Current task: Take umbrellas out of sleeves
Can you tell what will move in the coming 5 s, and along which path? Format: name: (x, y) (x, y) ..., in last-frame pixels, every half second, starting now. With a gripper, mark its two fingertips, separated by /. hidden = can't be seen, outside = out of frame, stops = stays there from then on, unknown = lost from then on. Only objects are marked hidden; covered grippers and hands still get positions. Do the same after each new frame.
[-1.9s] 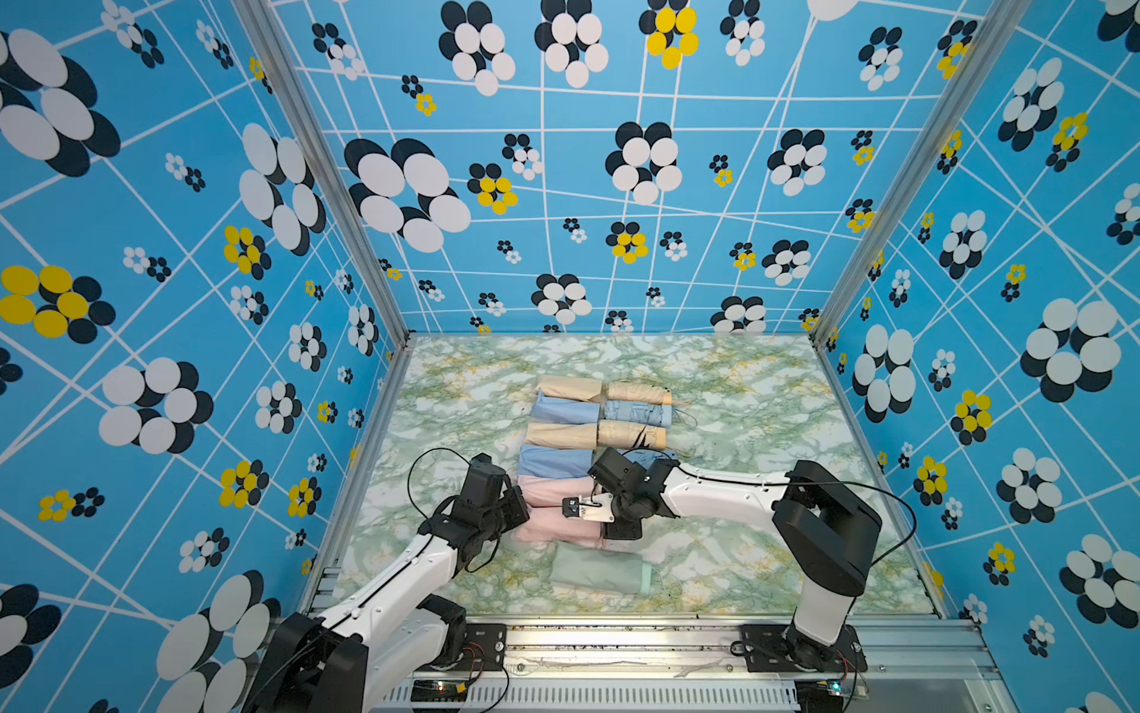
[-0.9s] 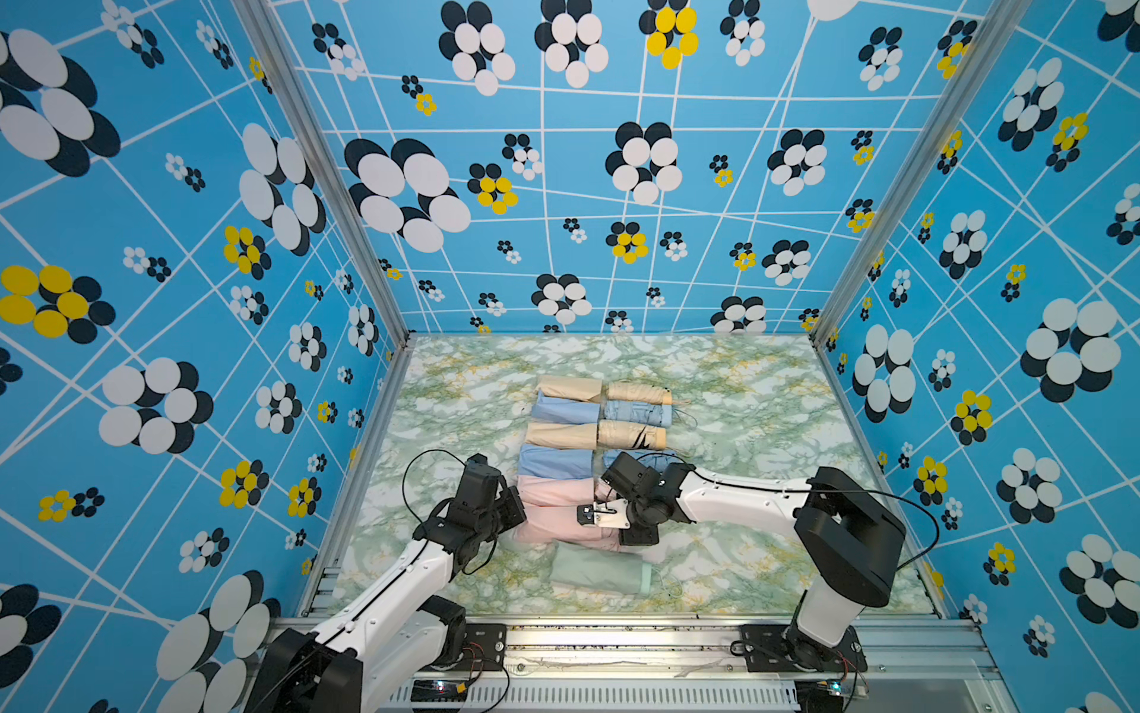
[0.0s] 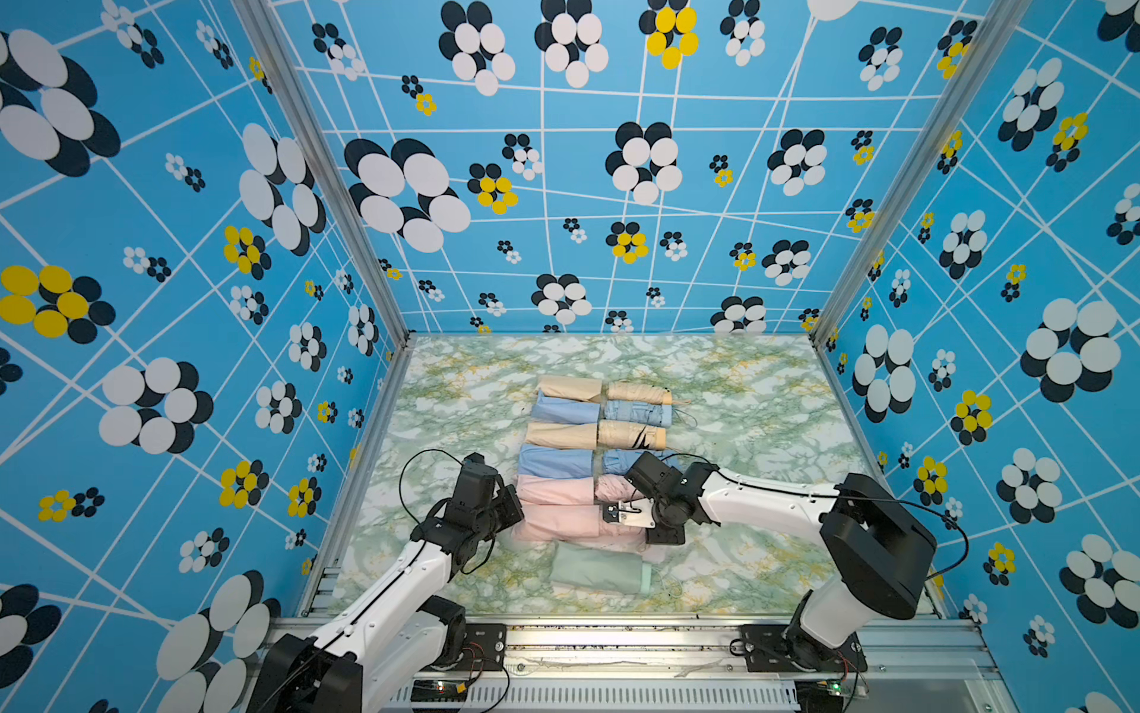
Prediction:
robot's left gripper: (518, 500)/(518, 500) (517, 501)/(517, 501) (513, 499)/(521, 494) (510, 494)/(526, 486) (539, 523)/(555, 517) (552, 541)/(569, 536) (562, 539)/(565, 538) (556, 535)/(556, 535) stops
robot's right gripper: (654, 537)/(653, 512) (668, 534)/(666, 508) (673, 534)/(671, 499) (662, 522)/(666, 477) (652, 554)/(655, 505) (653, 577)/(654, 529) (652, 584)/(652, 537) (647, 595)/(646, 548) (641, 599)/(640, 562) (634, 593)/(635, 563) (632, 589)/(632, 560)

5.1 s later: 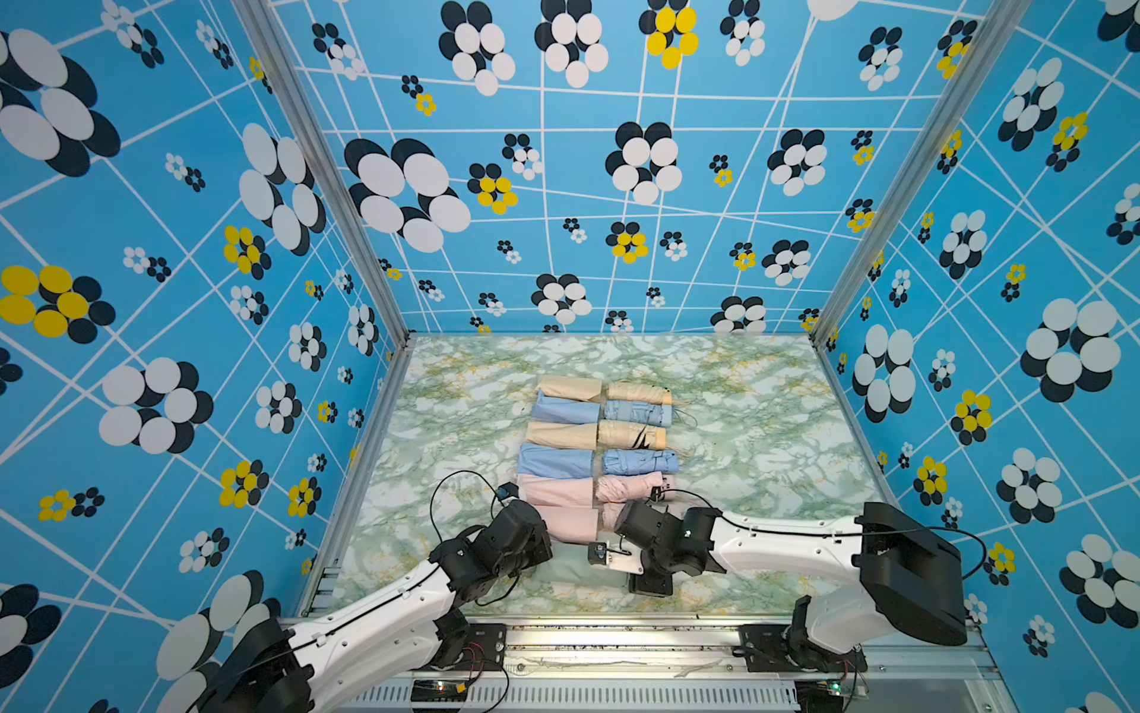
green umbrella sleeve: (588, 565) (575, 561) (566, 558) (560, 556) (557, 555) (555, 554) stops
mint green folded umbrella: (600, 565) (596, 563) (595, 561) (595, 560) (600, 558) (608, 555) (617, 554) (623, 553) (627, 553) stops
robot's left gripper: (550, 536)/(550, 536) (537, 533)/(537, 533) (528, 532)/(528, 531) (524, 529)/(524, 529) (521, 527)/(521, 527) stops
robot's right gripper: (632, 588)/(632, 559) (630, 585)/(628, 556) (630, 584)/(629, 555) (634, 581)/(632, 553) (637, 579)/(634, 550) (649, 576)/(646, 548) (662, 574)/(660, 545) (666, 573)/(663, 545) (670, 574)/(667, 546) stops

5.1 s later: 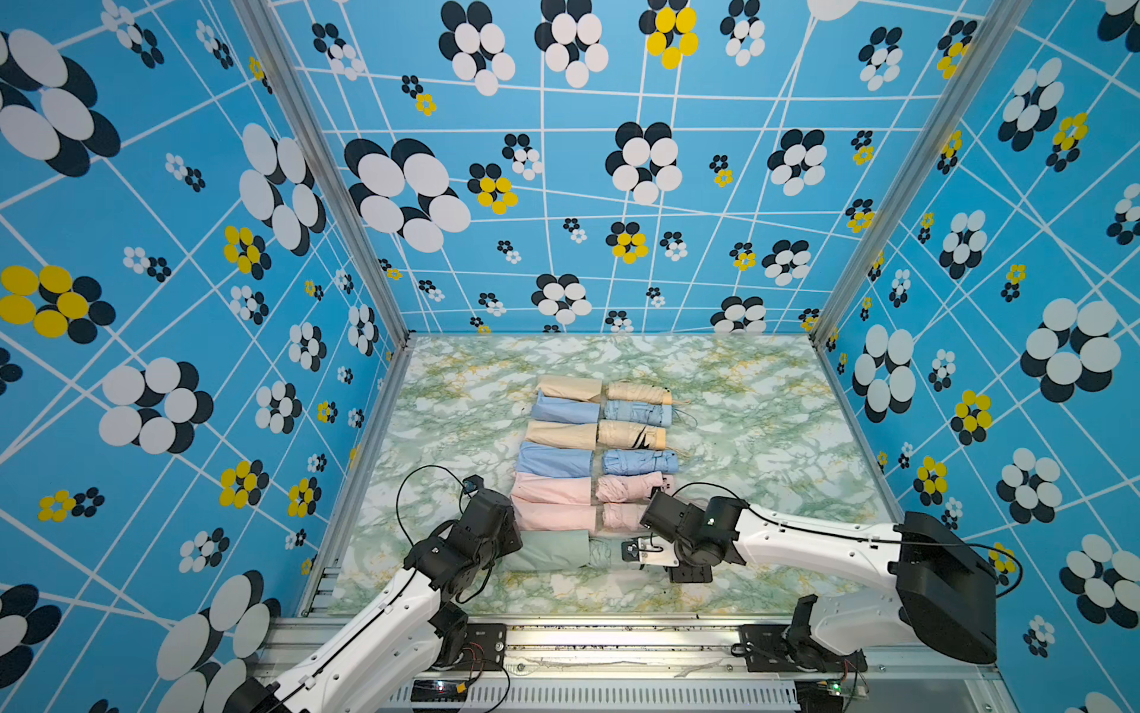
robot's left gripper: (511, 526)/(511, 526) (508, 525)/(508, 525) (508, 524)/(508, 524) (502, 519)/(516, 513) (493, 494)/(517, 485) (480, 470)/(517, 460) (460, 451)/(505, 440) (448, 437)/(494, 429) (449, 442)/(494, 438) (449, 434)/(492, 432) (452, 431)/(494, 428)
robot's right gripper: (678, 572)/(675, 543) (683, 571)/(680, 542) (687, 571)/(683, 538) (678, 567)/(676, 519) (642, 529)/(658, 479) (653, 469)/(687, 433) (701, 431)/(746, 416) (720, 427)/(765, 422) (726, 430)/(770, 427) (746, 426)/(791, 431) (755, 431)/(800, 439)

